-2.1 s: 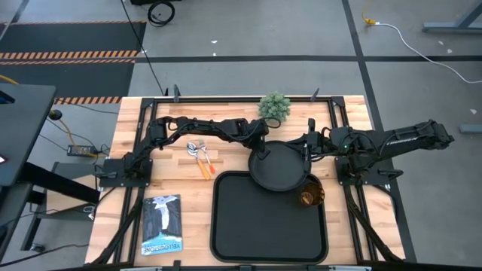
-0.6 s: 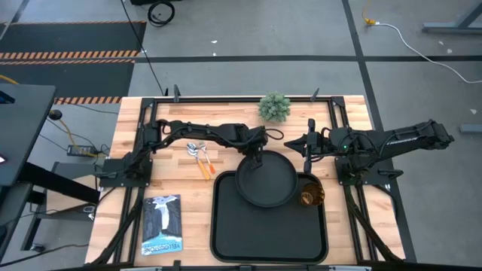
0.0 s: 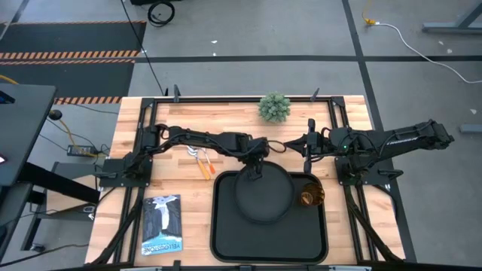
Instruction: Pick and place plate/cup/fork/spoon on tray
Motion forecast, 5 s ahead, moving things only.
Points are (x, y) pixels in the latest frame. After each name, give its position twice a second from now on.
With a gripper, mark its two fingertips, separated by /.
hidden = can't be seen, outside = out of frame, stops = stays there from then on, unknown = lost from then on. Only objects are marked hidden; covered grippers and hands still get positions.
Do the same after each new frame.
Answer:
black round plate: (264, 192) (261, 203) (258, 208) (258, 213) (266, 213) stops
robot's left gripper: (258, 163)/(258, 163) (257, 172)/(258, 172) (257, 178)/(257, 179) (259, 181)/(259, 181) (263, 180)/(263, 181) (263, 178)/(264, 183) (256, 176)/(258, 183) (243, 177)/(245, 184) (230, 198)/(230, 205) (231, 200)/(231, 207) (238, 195)/(239, 202)

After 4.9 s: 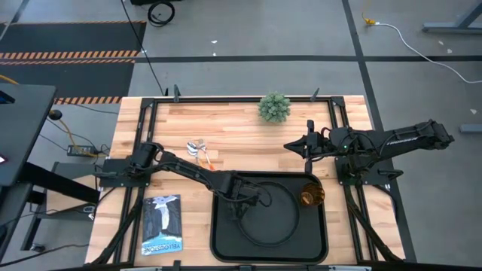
robot's left gripper: (236, 195)/(237, 202) (240, 199)/(241, 206) (234, 190)/(235, 197) (228, 170)/(227, 176) (229, 159)/(228, 166) (228, 154)/(227, 161) (232, 151)/(233, 158) (237, 148)/(239, 155) stops
robot's right gripper: (284, 147)/(284, 146) (284, 147)/(284, 146) (283, 161)/(283, 160) (280, 186)/(280, 185) (298, 211)/(298, 211) (317, 225)/(317, 225) (322, 231)/(322, 230) (317, 241)/(317, 241) (311, 235)/(311, 235) stops

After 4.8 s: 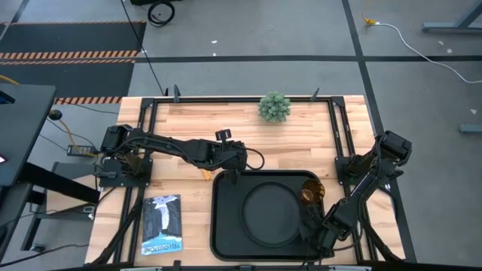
amber cup: (312, 192) (312, 189) (312, 186) (312, 183) stops
robot's left gripper: (238, 147)/(240, 154) (238, 147)/(240, 154) (239, 150)/(240, 157) (238, 161)/(239, 168) (233, 181)/(234, 188) (235, 197)/(236, 202) (239, 203)/(240, 207) (243, 206)/(244, 210) (234, 195)/(236, 199) (213, 163)/(215, 167) (218, 163)/(221, 166)
robot's right gripper: (311, 235)/(311, 235) (310, 228)/(309, 228) (309, 220)/(309, 219) (310, 221)/(310, 221) (306, 215)/(306, 215) (302, 187)/(302, 187) (305, 182)/(305, 181) (304, 184)/(304, 184) (304, 185)/(304, 185) (298, 173)/(298, 173) (296, 165)/(296, 164)

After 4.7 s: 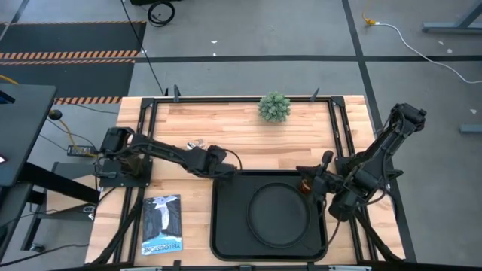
robot's left gripper: (213, 165)/(216, 168) (223, 164)/(227, 166) (225, 162)/(230, 164) (222, 160)/(228, 163) (212, 154)/(218, 155) (205, 152)/(213, 152) (202, 153)/(209, 153) (205, 152)/(212, 152) (205, 154)/(212, 154) (205, 155)/(211, 155) (209, 154)/(211, 154)

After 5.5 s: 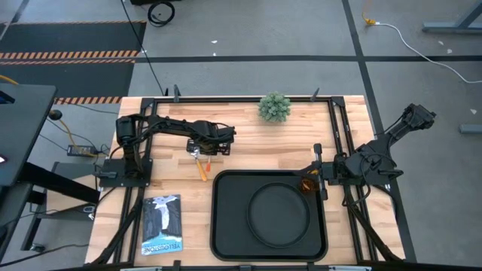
fork with orange handle: (209, 155) (209, 153) (216, 165) (234, 193) (250, 206) (243, 209) (240, 211) stops
robot's left gripper: (211, 152)/(212, 152) (212, 150)/(213, 150) (219, 163)/(220, 163) (235, 189)/(236, 189) (251, 200)/(252, 201) (246, 203)/(247, 203) (242, 211)/(243, 211) (238, 211)/(239, 212) (237, 211)/(241, 212) (234, 222)/(236, 224) (233, 230)/(233, 233)

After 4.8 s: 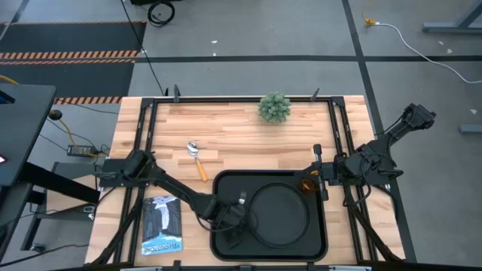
robot's left gripper: (232, 228)/(233, 231) (233, 229)/(233, 232) (235, 230)/(236, 233) (237, 218)/(238, 219) (238, 215)/(240, 216) (236, 218)/(238, 219) (235, 216)/(237, 217) (228, 232)/(229, 234) (234, 233)/(235, 236) (235, 235)/(236, 237) (239, 235)/(240, 238)

